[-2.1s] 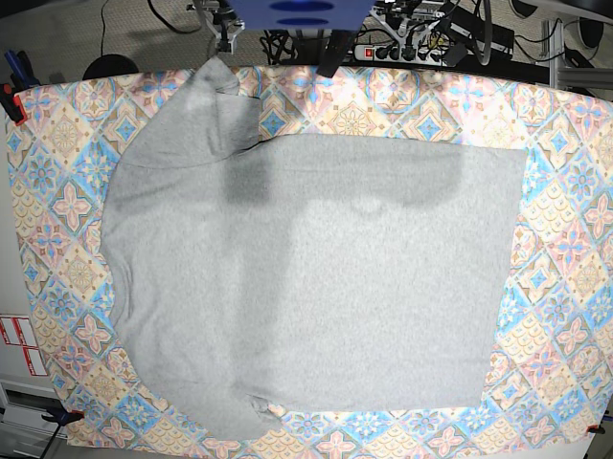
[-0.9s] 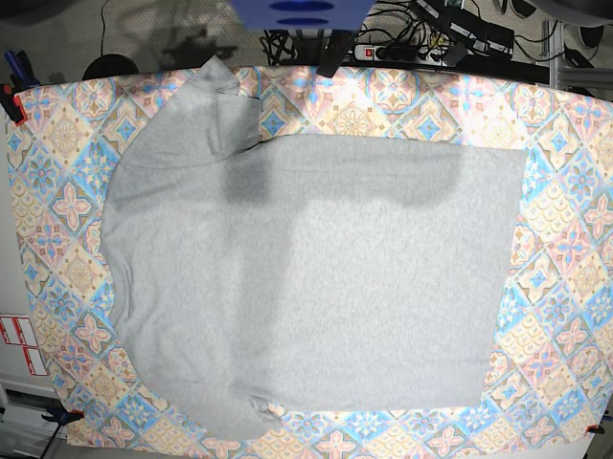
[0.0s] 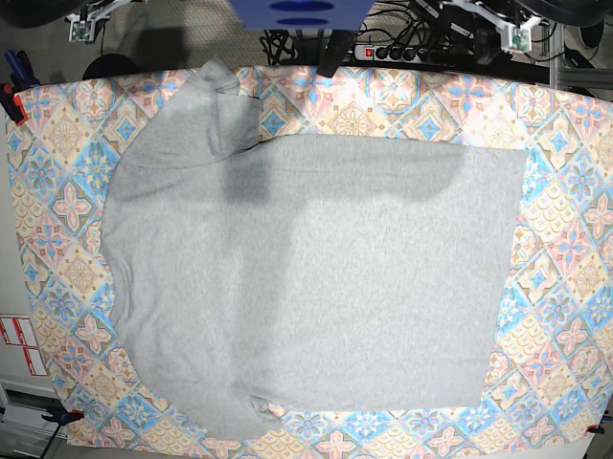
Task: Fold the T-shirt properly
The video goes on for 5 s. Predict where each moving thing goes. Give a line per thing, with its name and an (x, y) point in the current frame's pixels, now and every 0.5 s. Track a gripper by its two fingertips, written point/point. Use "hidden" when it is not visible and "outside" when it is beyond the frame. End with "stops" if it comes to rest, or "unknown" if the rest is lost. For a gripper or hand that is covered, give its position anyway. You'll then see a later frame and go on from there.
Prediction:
grey T-shirt: (298, 262) (298, 262) (298, 262) (298, 262) (298, 262) (298, 262) (298, 262) (297, 260) (295, 255) (292, 249) (291, 247)
robot's left gripper: (477, 58)/(475, 57) (502, 136)/(488, 141) (492, 138)/(484, 149) (493, 156)/(487, 169) (475, 157)/(475, 158) (473, 150)/(473, 150) (474, 150)/(473, 151) (474, 150)/(473, 151) (476, 136)/(476, 137) (494, 117)/(493, 118) (500, 144)/(490, 157)
robot's right gripper: (93, 31)/(92, 31) (92, 71)/(91, 71) (109, 77)/(109, 77) (116, 81)/(116, 81) (122, 96)/(112, 95) (153, 131)/(133, 124) (168, 118)/(151, 109) (174, 118)/(168, 115) (175, 106)/(174, 105) (154, 95)/(153, 94) (156, 96)/(155, 95)

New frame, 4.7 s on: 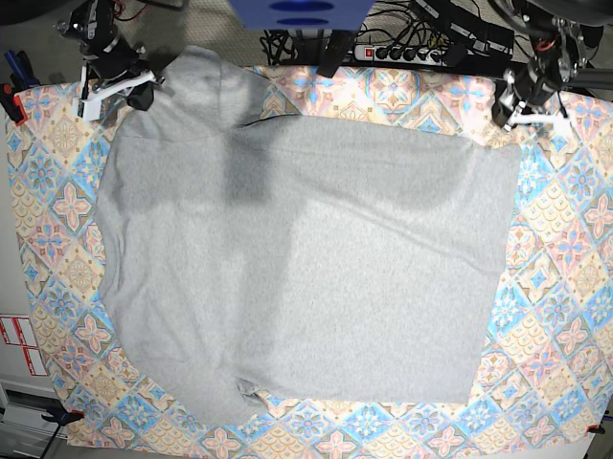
grey T-shirt: (291, 247) (291, 247) (291, 246) (298, 254) (305, 263) (311, 272) stops
robot's left gripper: (496, 128)/(496, 129) (498, 149)/(489, 163) (487, 151)/(486, 152) (514, 118)/(514, 119) (524, 189)/(523, 190) (512, 227)/(512, 228) (505, 235)/(504, 236) (513, 203)/(503, 226) (514, 176)/(508, 199) (505, 186)/(499, 210) (497, 189)/(497, 190)
robot's right gripper: (155, 96)/(154, 95) (156, 96)/(155, 95) (156, 96)/(155, 96) (155, 95)/(154, 95) (152, 172)/(151, 171) (155, 224)/(154, 223) (162, 248)/(161, 247) (160, 233)/(149, 225) (159, 206)/(147, 198) (161, 193)/(150, 185) (165, 184)/(154, 176)

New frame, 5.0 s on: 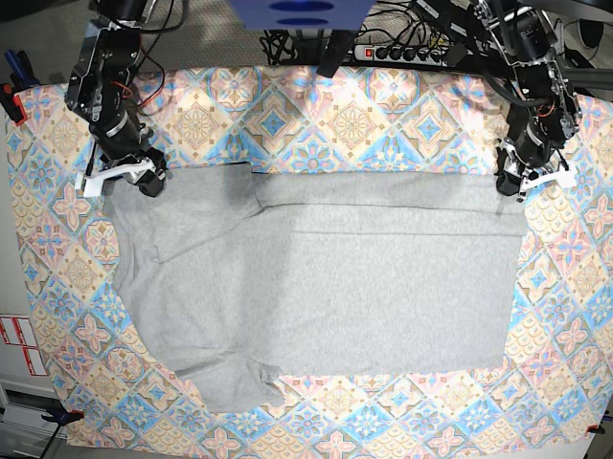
grey T-shirt: (311, 276) (311, 276) (311, 275) (311, 231) (310, 204) (310, 200) stops
robot's left gripper: (497, 189)/(497, 190) (498, 189)/(497, 190) (498, 188)/(497, 188) (515, 143)/(515, 144) (514, 116)/(514, 116) (521, 102)/(515, 124) (550, 145)/(546, 168) (561, 240)/(549, 262) (535, 253)/(517, 272) (527, 251)/(506, 268) (496, 260)/(495, 261)
robot's right gripper: (165, 184)/(154, 176) (150, 168)/(141, 158) (154, 190)/(151, 187) (146, 147)/(145, 146) (145, 109)/(143, 107) (123, 99)/(115, 89) (92, 149)/(84, 138) (130, 207)/(120, 197) (167, 212)/(155, 205) (172, 212)/(159, 205) (169, 216)/(156, 209)

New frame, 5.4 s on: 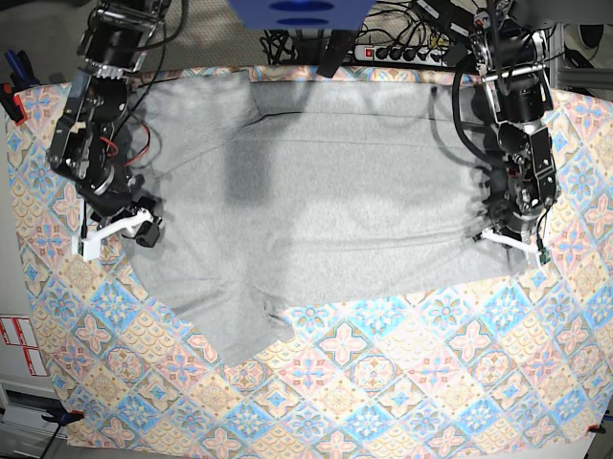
grey T-shirt: (307, 195) (306, 190) (306, 186) (306, 185) (306, 184) (305, 182) (305, 180) (305, 180) (305, 180) (306, 180) (307, 167)
robot's left gripper: (502, 240)/(500, 241) (510, 221)/(509, 222) (521, 211)/(519, 212) (520, 211)/(519, 211) (523, 224)/(522, 225) (521, 213)/(519, 214) (522, 208)/(521, 209) stops
robot's right gripper: (162, 229)/(149, 223) (162, 264)/(145, 259) (174, 255)/(155, 254) (173, 252)/(164, 253) (161, 248)/(161, 248) (150, 232)/(149, 232) (136, 236)/(126, 237) (166, 263)/(145, 265) (167, 256)/(147, 259) (178, 251)/(177, 251) (136, 221)/(136, 221)

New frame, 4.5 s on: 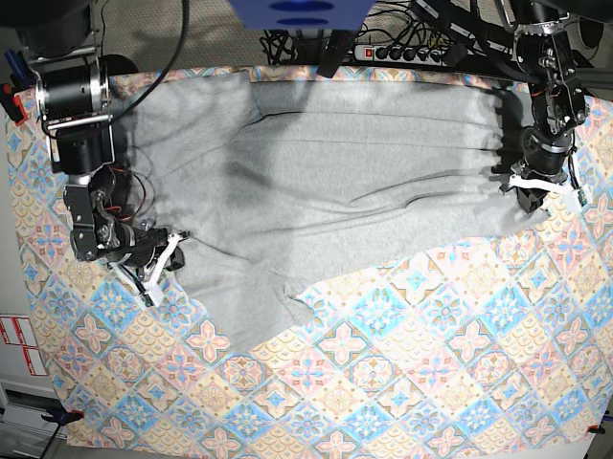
grey T-shirt: (306, 180) (307, 167) (309, 154) (310, 142) stops
robot's left gripper: (521, 208)/(520, 209) (523, 206)/(522, 207) (537, 187)/(536, 187) (531, 149)/(530, 150) (514, 140)/(505, 145) (514, 143)/(500, 153) (510, 156)/(496, 166) (510, 154)/(495, 164) (515, 140)/(489, 158) (509, 157)/(482, 174) (510, 158)/(483, 175)
robot's right gripper: (178, 251)/(177, 251) (136, 221)/(136, 221) (133, 193)/(132, 193) (137, 170)/(135, 170) (142, 171)/(128, 174) (194, 227)/(179, 233) (217, 212)/(203, 219) (220, 217)/(206, 223) (192, 230)/(178, 233) (222, 218)/(208, 224) (230, 216)/(228, 217)

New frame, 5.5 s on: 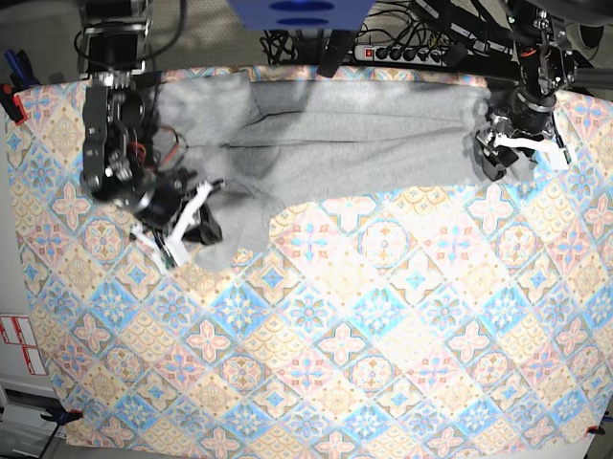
robot's left gripper: (510, 158)/(484, 175) (510, 159)/(483, 176) (513, 160)/(486, 176) (527, 148)/(514, 154) (547, 131)/(529, 142) (539, 144)/(520, 154) (536, 144)/(518, 155) (520, 143)/(500, 152) (540, 141)/(521, 151) (535, 140)/(516, 151) (491, 144)/(486, 145)
robot's right gripper: (211, 226)/(210, 226) (179, 143)/(178, 143) (179, 129)/(168, 134) (213, 154)/(201, 160) (227, 161)/(214, 167) stops

